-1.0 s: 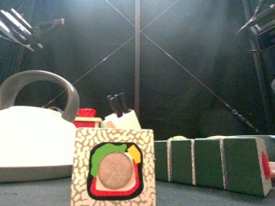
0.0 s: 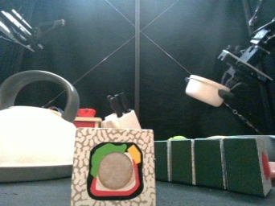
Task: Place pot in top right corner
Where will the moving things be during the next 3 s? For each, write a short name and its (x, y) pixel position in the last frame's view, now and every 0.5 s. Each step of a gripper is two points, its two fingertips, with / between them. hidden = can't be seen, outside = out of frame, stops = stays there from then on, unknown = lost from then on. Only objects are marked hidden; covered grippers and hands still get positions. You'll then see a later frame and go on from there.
white toy pot with grey handles: (207, 91) (203, 118) (208, 123) (210, 136) hidden hidden hidden
left gripper: (64, 21)/(64, 24) (54, 26)/(67, 47) (59, 37)/(70, 54) (62, 28)/(72, 46) (61, 28)/(72, 48) (63, 30)/(73, 50) (65, 30)/(77, 51)
right gripper: (218, 92)/(222, 95) (215, 119)/(219, 122) (221, 121)/(225, 123) (222, 135)/(227, 136) (214, 143)/(227, 144) (209, 136)/(222, 138) (209, 130)/(219, 131)

